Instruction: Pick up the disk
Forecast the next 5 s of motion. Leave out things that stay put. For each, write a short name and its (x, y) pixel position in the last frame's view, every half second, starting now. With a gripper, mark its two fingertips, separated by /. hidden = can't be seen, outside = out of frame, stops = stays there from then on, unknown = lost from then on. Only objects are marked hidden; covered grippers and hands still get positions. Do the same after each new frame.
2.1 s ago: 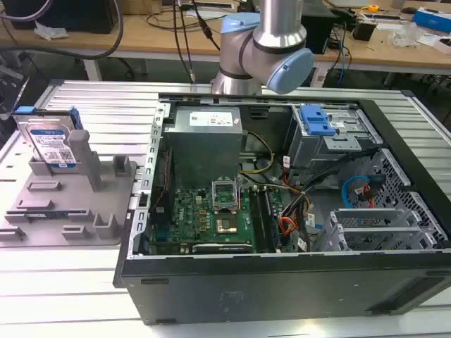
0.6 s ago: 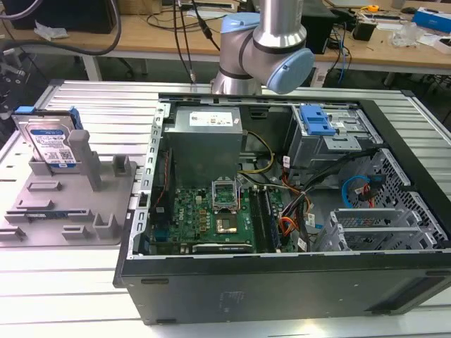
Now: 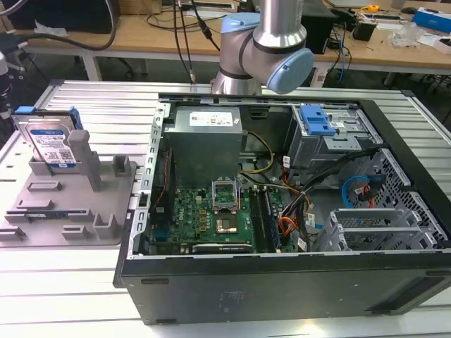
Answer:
robot gripper: (14, 131)/(0, 132) (15, 130)/(0, 130) (19, 128)/(0, 129) (25, 125)/(0, 127) (26, 125)/(0, 127) (26, 125)/(0, 128) (25, 124)/(0, 129) stops

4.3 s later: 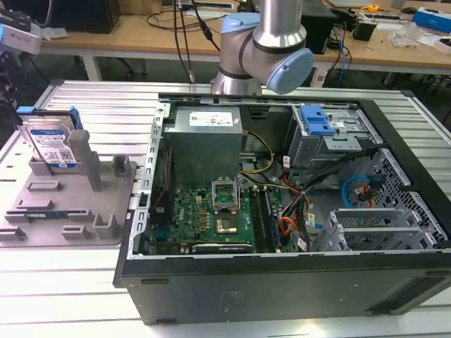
robot gripper: (23, 123)/(0, 132) (23, 122)/(0, 132) (23, 122)/(0, 132) (23, 121)/(0, 132) (25, 110)/(1, 125) (27, 105)/(2, 121) (29, 102)/(5, 120) (30, 100)/(8, 119) (30, 99)/(9, 118) stops

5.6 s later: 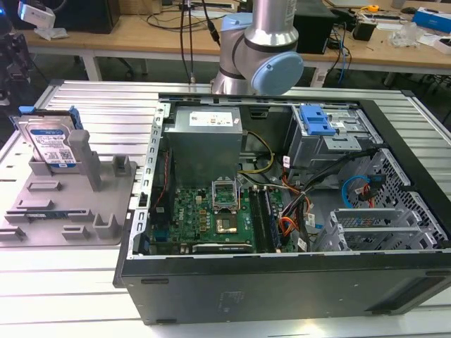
robot gripper: (32, 102)/(13, 121) (33, 105)/(16, 122) (34, 107)/(18, 124) (35, 109)/(20, 126) (36, 112)/(22, 128) (36, 113)/(23, 129) (37, 114)/(24, 129) (36, 115)/(24, 130) (36, 116)/(25, 130) stops

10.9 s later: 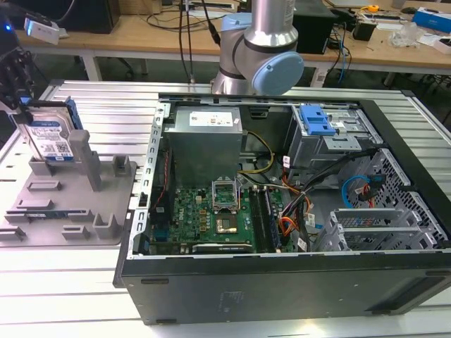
hard disk in blue caddy: (50, 132) (48, 129) (45, 123) (40, 115) (37, 109) (34, 102) (31, 96) (28, 89) (23, 78) (18, 67) (13, 57)
robot gripper: (29, 113)/(25, 123) (26, 109)/(23, 119) (22, 102)/(19, 113) (18, 94)/(14, 104) outside outside outside outside outside outside outside

